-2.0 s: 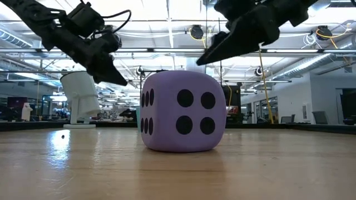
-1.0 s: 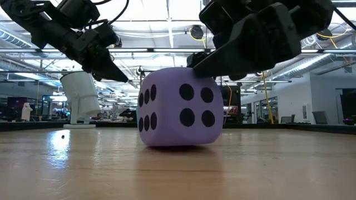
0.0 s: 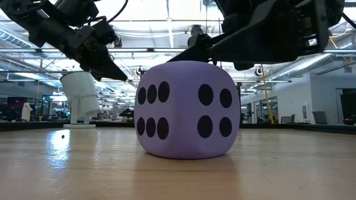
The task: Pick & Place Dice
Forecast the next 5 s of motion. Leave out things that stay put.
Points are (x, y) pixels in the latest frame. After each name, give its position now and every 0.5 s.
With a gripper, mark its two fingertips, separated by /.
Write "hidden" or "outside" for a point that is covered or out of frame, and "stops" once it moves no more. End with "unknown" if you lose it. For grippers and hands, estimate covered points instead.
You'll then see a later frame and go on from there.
large purple foam die: (187, 110) (185, 110) (178, 91) (171, 68) (180, 79) (182, 89) (178, 92) (177, 85) (174, 84) (173, 88) (172, 93)
large purple foam die: hidden hidden hidden (160, 116) (160, 116) (157, 116) (152, 116) (152, 116) (150, 116) (146, 116) (142, 116)
large orange foam die: hidden hidden hidden (206, 117) (206, 117) (204, 116) (203, 116) (205, 117) (203, 117) (199, 117) (196, 117)
translucent teal bin: hidden hidden hidden (180, 119) (180, 119) (179, 119) (178, 119) (178, 119) (176, 119) (172, 119) (169, 119)
robot's left gripper: (127, 78)/(126, 77) (125, 76)/(125, 76) (126, 76)/(125, 76) (129, 75)/(129, 75) (140, 54)/(140, 54) (140, 57)/(141, 57) (140, 59)/(140, 59) stops
robot's right gripper: (198, 49)/(163, 63) (204, 78)/(170, 87) (193, 55)/(163, 68) (176, 43)/(173, 49) (189, 59)/(192, 61) (184, 83)/(187, 82) (181, 91)/(185, 91) (177, 70)/(182, 73) (175, 82)/(180, 86) (178, 91)/(184, 93) (181, 93)/(185, 94)

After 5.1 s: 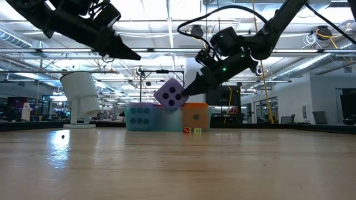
large purple foam die: (171, 94) (170, 95) (170, 97) (171, 99) (174, 104) (177, 109) (177, 109) (178, 113) (176, 116) stops
large purple foam die: (141, 116) (141, 116) (141, 116) (142, 116) (146, 116) (149, 116) stops
large orange foam die: (195, 117) (195, 117) (195, 117) (197, 117) (200, 116) (204, 116) stops
translucent teal bin: (168, 119) (168, 119) (168, 119) (169, 119) (173, 119) (176, 119) stops
robot's left gripper: (140, 58)/(140, 58) (140, 58)/(141, 58) (141, 64)/(141, 64) (159, 81)/(160, 81) (160, 100)/(160, 100) (161, 94)/(162, 94) (166, 89)/(167, 89) (167, 98)/(167, 98) (166, 106)/(166, 106) (166, 91)/(166, 91) (156, 90)/(156, 90)
robot's right gripper: (181, 93)/(185, 93) (179, 90)/(184, 91) (180, 69)/(185, 73) (183, 70)/(184, 70) (183, 78)/(183, 78) (181, 93)/(181, 93) (178, 83)/(178, 83) (182, 96)/(182, 96) (183, 109)/(183, 109) (178, 90)/(178, 90) (197, 90)/(197, 90)

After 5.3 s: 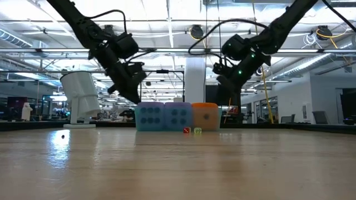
large orange foam die: (205, 117) (205, 116) (207, 116) (213, 116) stops
robot's left gripper: (140, 104)/(140, 104) (129, 111)/(129, 111) (139, 122)/(139, 122) (141, 122)/(141, 122) (139, 121)/(139, 121) (130, 93)/(130, 93) (119, 79)/(119, 79) stops
robot's right gripper: (211, 104)/(211, 104) (222, 115)/(222, 115) (217, 117)/(217, 117) (222, 125)/(222, 125) (224, 127)/(224, 127) (232, 113)/(232, 113) (226, 85)/(226, 85) (216, 109)/(216, 109) (194, 129)/(200, 127) (195, 129)/(201, 128) (193, 133)/(199, 133)

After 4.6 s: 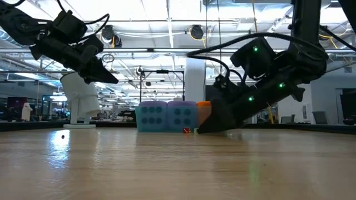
robot's left gripper: (118, 81)/(118, 81) (118, 81)/(118, 80) (119, 80)/(119, 79) (119, 80)/(119, 79) (119, 80)/(119, 79) (120, 77)/(121, 76) (120, 77)/(121, 77) (120, 79)/(120, 78) (119, 81)/(119, 80) (118, 80)/(118, 79) (105, 56)/(105, 56)
robot's right gripper: (196, 132)/(202, 132) (193, 133)/(199, 133) (193, 133)/(196, 133) (188, 127)/(190, 127) (187, 86)/(188, 87) (189, 77)/(190, 77) (179, 93)/(181, 94) (177, 91)/(183, 92) (191, 51)/(194, 52) (226, 74)/(227, 75) (247, 60)/(247, 60)

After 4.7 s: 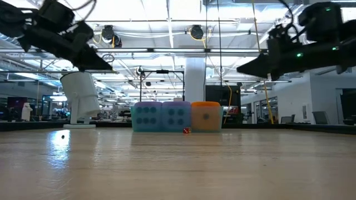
small red die: (186, 131) (186, 131) (186, 131) (186, 131) (186, 131) (186, 131) (186, 131) (190, 130) (199, 131) (204, 131) (204, 131)
robot's left gripper: (113, 69)/(113, 68) (105, 56)/(105, 55) (105, 56)/(105, 56) stops
robot's right gripper: (235, 69)/(235, 70) (248, 61)/(248, 61) (226, 73)/(226, 73) (182, 95)/(182, 95) (172, 110)/(172, 110) (176, 119)/(176, 119) (178, 123)/(178, 123) (181, 128)/(181, 128) (185, 129)/(185, 129) (183, 110)/(183, 110) (182, 113)/(182, 113)

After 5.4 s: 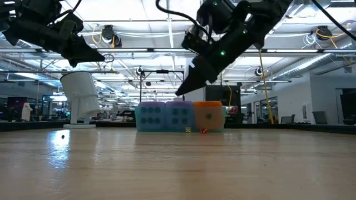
small red die: (204, 131) (204, 131) (204, 131) (204, 131) hidden hidden hidden hidden (246, 44) hidden hidden
robot's right gripper: (175, 93)/(175, 93) (194, 118)/(199, 117) (203, 124)/(211, 124) (202, 132)/(209, 133) (195, 128)/(201, 129) (199, 131)/(203, 131) (198, 130)/(199, 130) (191, 93)/(192, 93) (235, 43)/(235, 45) (252, 48)/(252, 50) (219, 48)/(220, 49)

